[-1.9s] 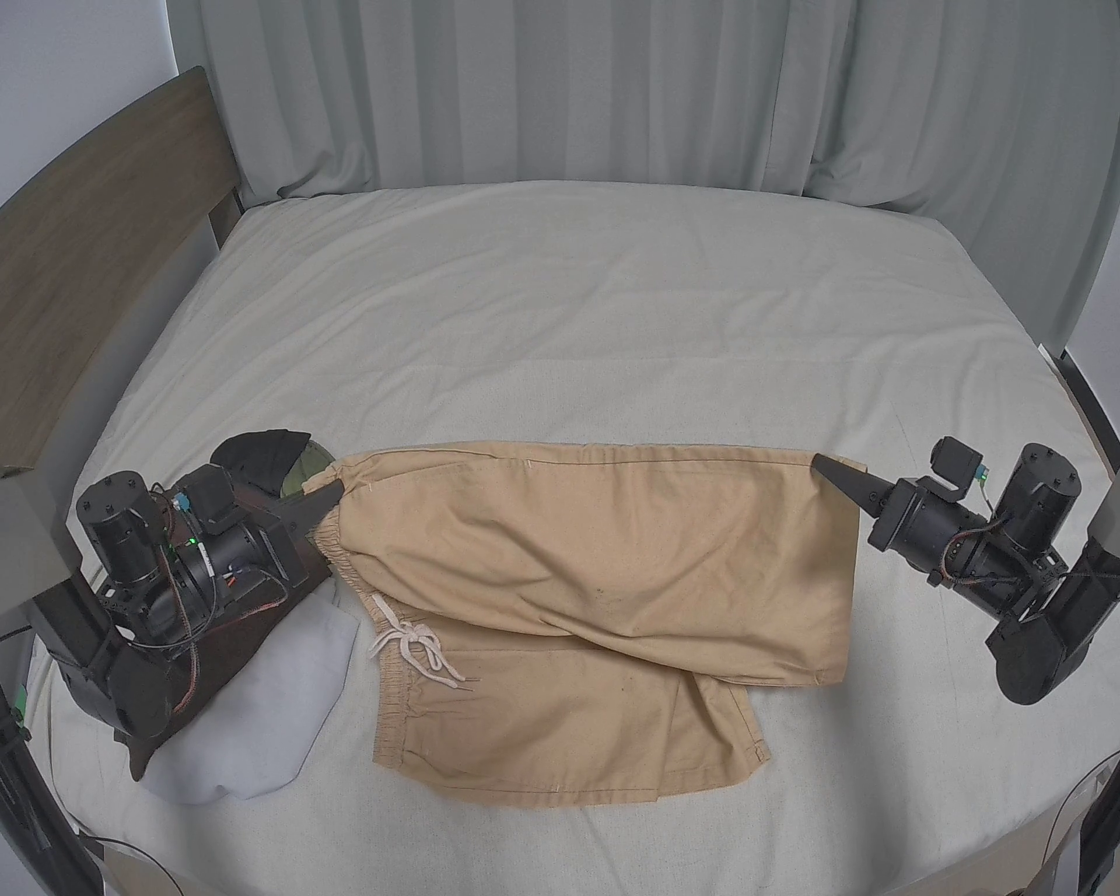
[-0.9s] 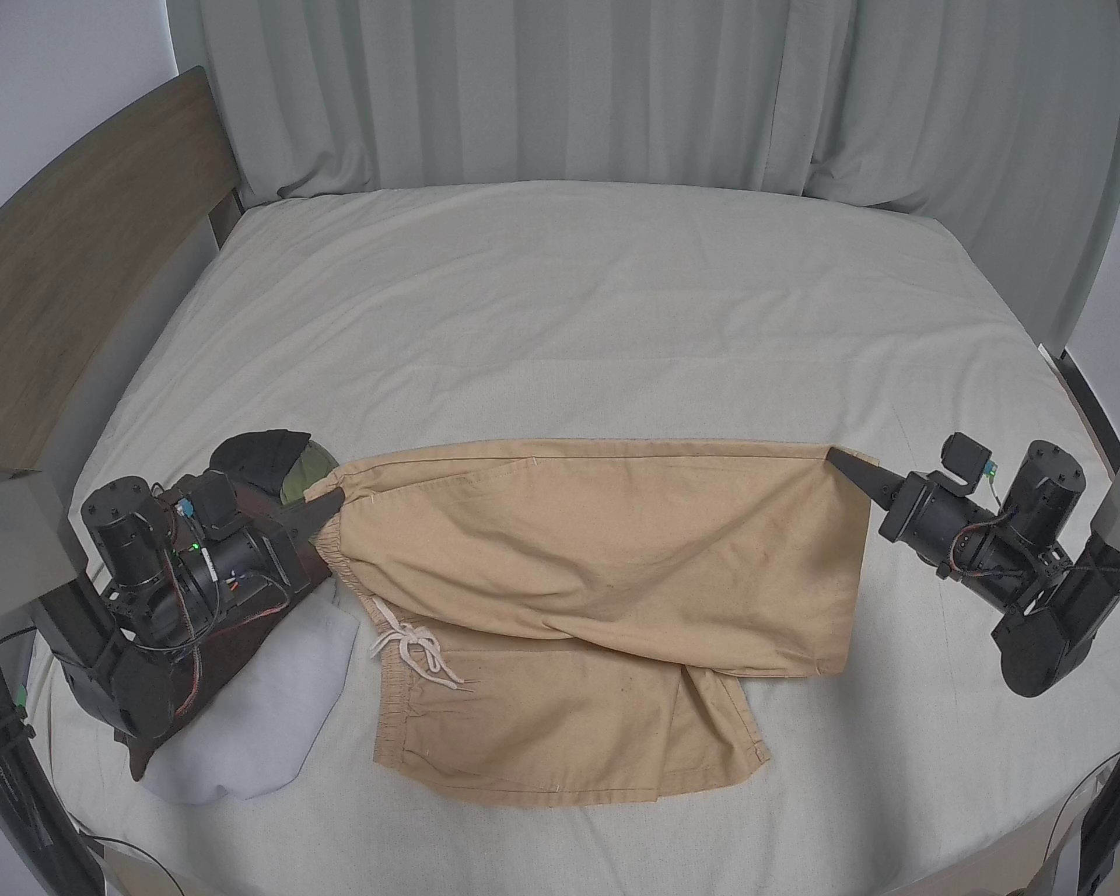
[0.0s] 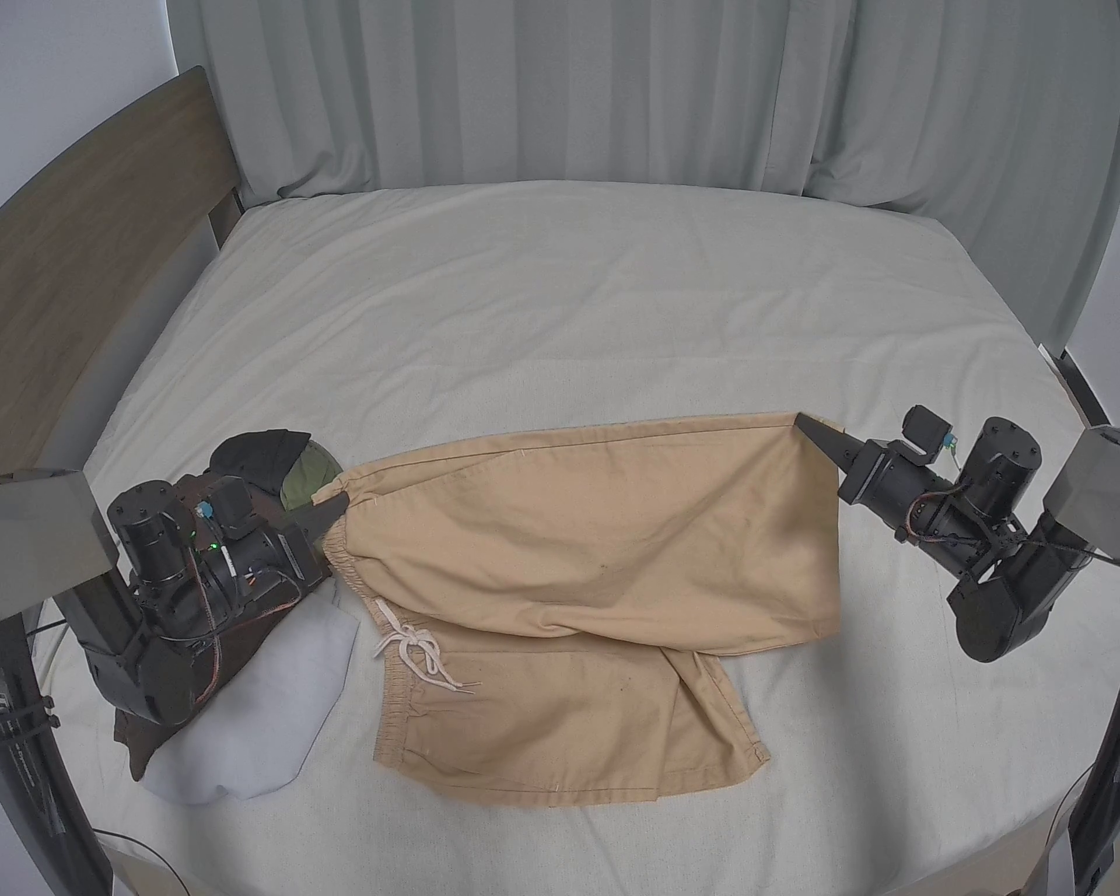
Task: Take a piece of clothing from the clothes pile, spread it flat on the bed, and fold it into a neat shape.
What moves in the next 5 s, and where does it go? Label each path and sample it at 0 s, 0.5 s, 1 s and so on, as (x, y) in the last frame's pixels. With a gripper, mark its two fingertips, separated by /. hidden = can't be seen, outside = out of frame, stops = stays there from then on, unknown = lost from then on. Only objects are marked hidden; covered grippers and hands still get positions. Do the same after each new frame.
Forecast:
robot's left gripper: (342, 500)/(345, 500) (347, 473)/(350, 473) (363, 459)/(366, 459) (372, 453)/(375, 453) (376, 457)/(379, 457) (366, 462)/(422, 457) (359, 487)/(415, 480) (308, 508)/(359, 519) (298, 513)/(349, 531) (323, 573)/(367, 642) (331, 592)/(371, 664)
robot's right gripper: (801, 416)/(803, 417) (784, 406)/(786, 407) (775, 395)/(777, 396) (767, 403)/(769, 404) (768, 403)/(770, 404) (756, 413)/(794, 417) (752, 432)/(792, 437) (768, 548)/(809, 540) (764, 566)/(807, 553) (766, 607)/(808, 592) (758, 675)/(798, 659)

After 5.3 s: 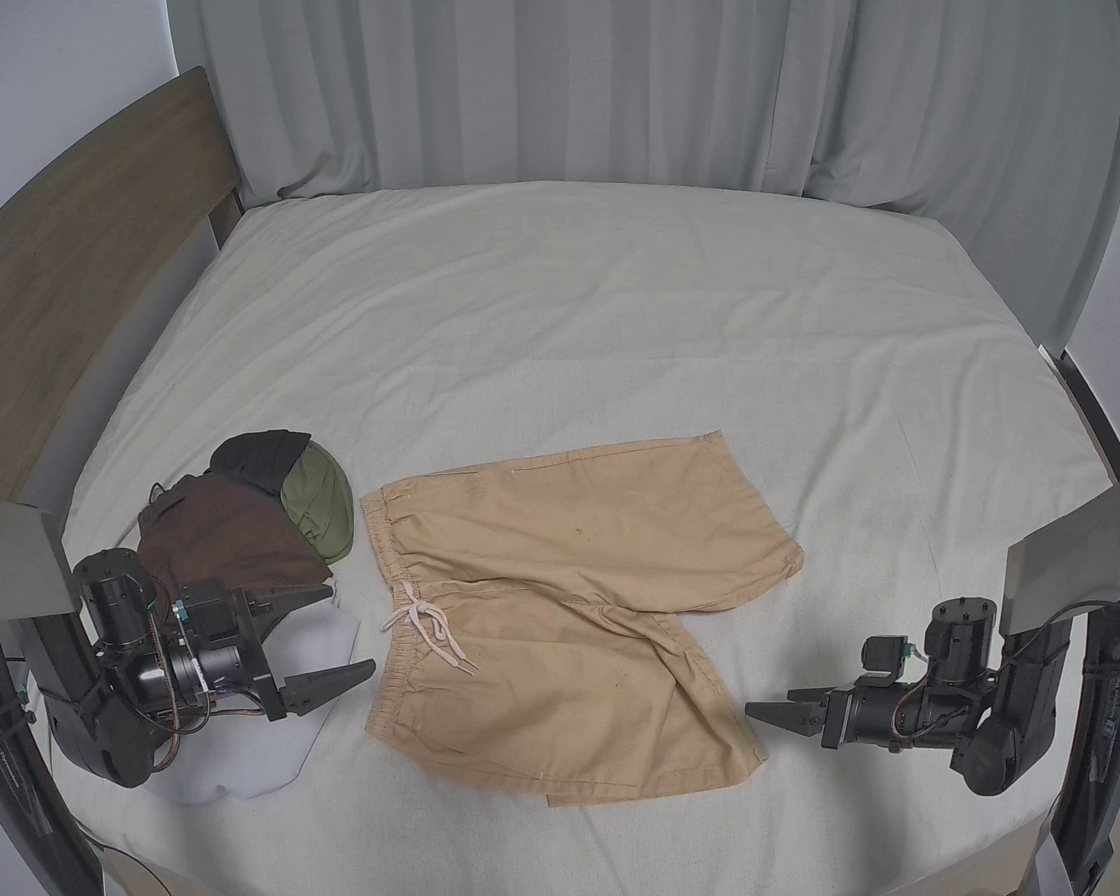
robot's right gripper: (749, 703)/(790, 690) (739, 740)/(781, 730) (726, 770)/(766, 758) (716, 776)/(750, 762) (732, 763)/(761, 748) (730, 754)/(763, 741) (729, 762)/(756, 752) (746, 753)/(748, 752) (770, 703)/(772, 703) (786, 678)/(788, 677) (799, 657)/(801, 656)

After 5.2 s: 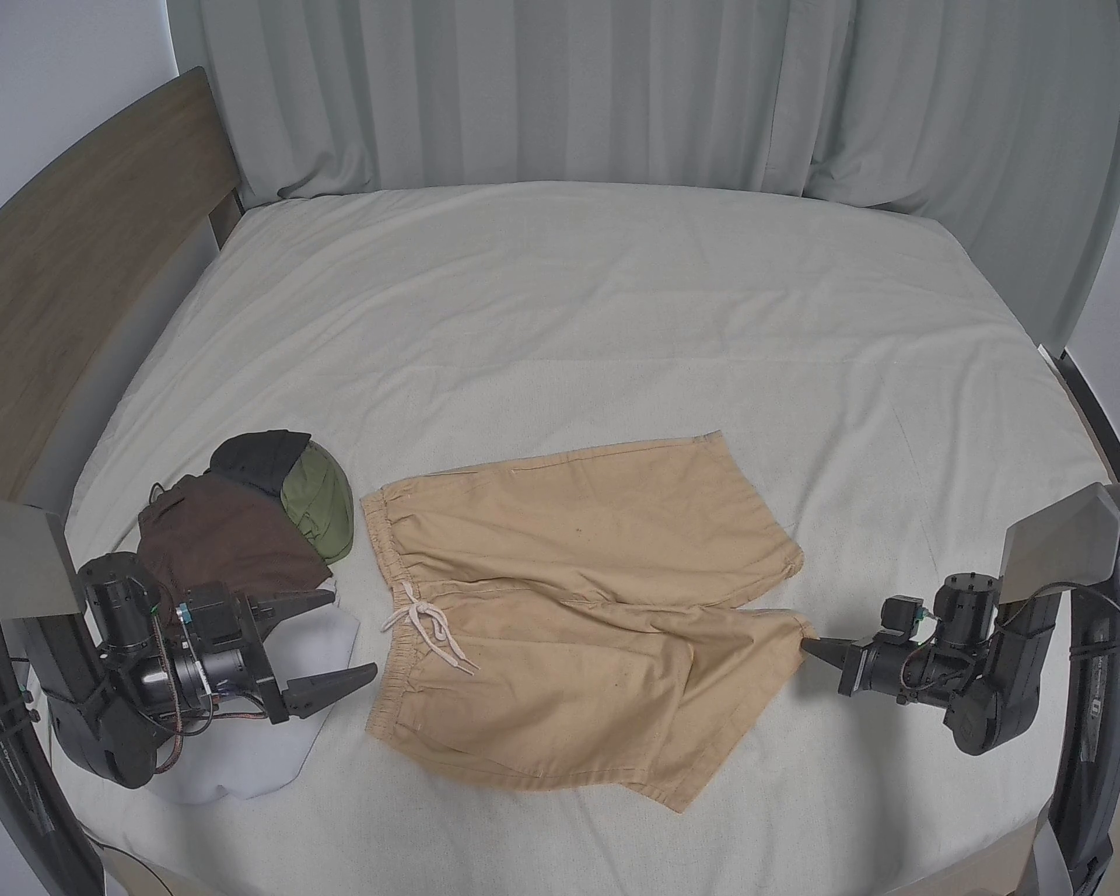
robot's right gripper: (804, 640)/(807, 639) (804, 605)/(806, 604) (800, 580)/(802, 579) (795, 576)/(798, 575) (770, 632)/(816, 617) (751, 707)/(794, 684) (730, 745)/(773, 722) (715, 754)/(758, 733) (740, 746)/(742, 745) (781, 753)/(783, 752) (798, 753)/(800, 752)

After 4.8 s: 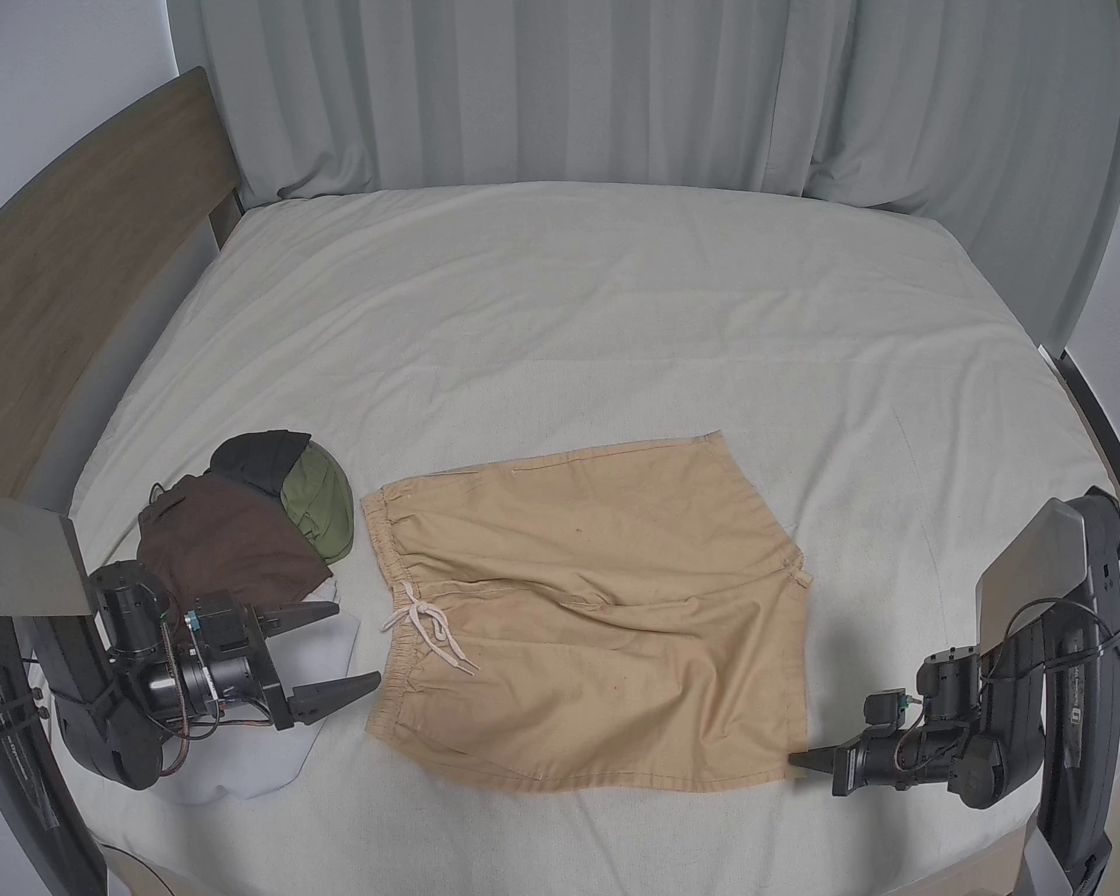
robot's left gripper: (338, 611)/(377, 678) (337, 612)/(376, 678) (345, 642)/(382, 699) (345, 672)/(381, 707) (346, 691)/(386, 700) (359, 711)/(403, 719) (374, 719)/(420, 724) (396, 719)/(403, 720) (398, 722)/(402, 722) (398, 722)/(402, 722) (395, 734)/(399, 735)
robot's right gripper: (792, 756)/(794, 755) (793, 752)/(803, 748) (772, 759)/(814, 737) (771, 759)/(813, 735) (771, 760)/(813, 736) (770, 760)/(813, 735) (770, 761)/(813, 736) (770, 762)/(813, 737) (769, 768)/(811, 741) (784, 764)/(796, 756) (791, 766)/(793, 764)

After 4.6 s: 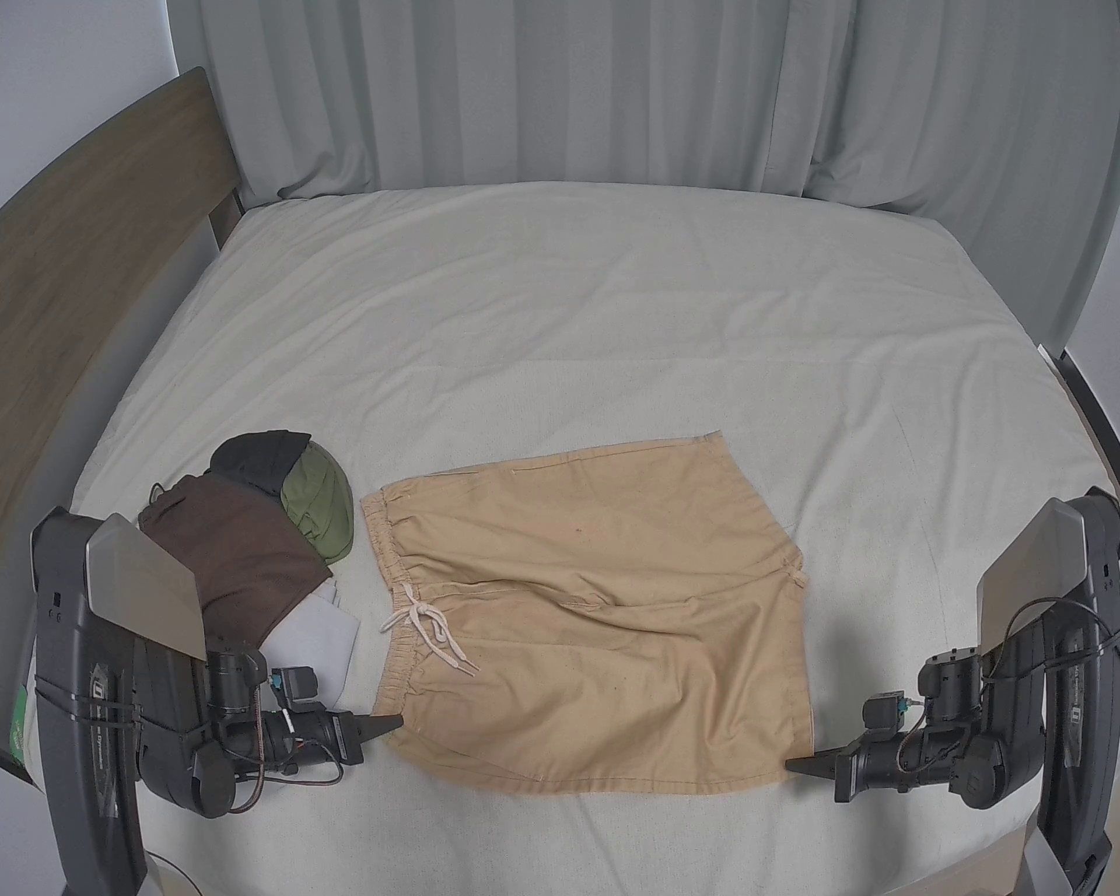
khaki drawstring shorts: (591, 618) (593, 624) (593, 632) (593, 636) (593, 638) (592, 640) (591, 642) (591, 638) (590, 633) (588, 625) (588, 614)
robot's left gripper: (398, 722)/(402, 722) (392, 738)/(396, 739) (385, 759)/(388, 760) (378, 768)/(381, 770) (375, 779)/(378, 781) (373, 790)/(377, 793) (383, 778)/(386, 781) (385, 750)/(388, 752) (385, 734)/(389, 736) (384, 720)/(387, 722) (381, 703)/(384, 704)
robot's right gripper: (788, 761)/(791, 759) (793, 769)/(795, 767) (799, 783)/(801, 782) (801, 784)/(804, 782) (808, 800)/(810, 798) (813, 805)/(815, 803) (809, 768)/(811, 766) (800, 747)/(802, 746) (802, 730)/(804, 729) (805, 698)/(807, 697) (810, 677)/(811, 676)

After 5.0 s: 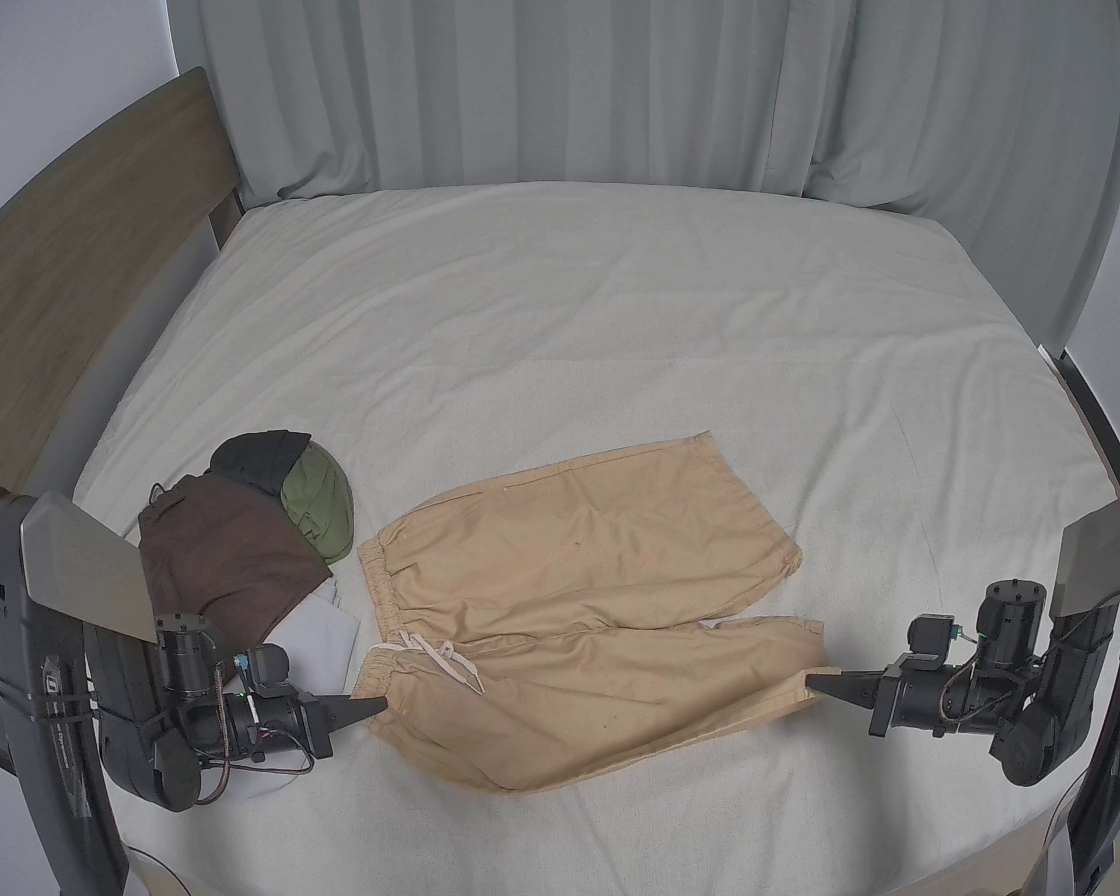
khaki drawstring shorts: (588, 614) (588, 609) (589, 601) (590, 593) (590, 582) (591, 569) (591, 560) (590, 553) stops
robot's left gripper: (381, 703)/(384, 704) (380, 696)/(383, 698) (376, 683)/(379, 684) (372, 673)/(375, 674) (371, 667)/(375, 668) (365, 641)/(369, 641) (360, 614)/(363, 614) (355, 593)/(359, 593) (356, 576)/(360, 575) (365, 562)/(369, 560) (370, 567)/(374, 565)
robot's right gripper: (810, 677)/(811, 676) (813, 659)/(815, 658) (816, 641)/(818, 640) (814, 607)/(816, 606) (816, 566)/(818, 565) (814, 515)/(816, 515) (806, 484)/(808, 484) (796, 447)/(797, 447) (779, 443)/(780, 443) (763, 434)/(765, 434) (755, 443)/(757, 443)

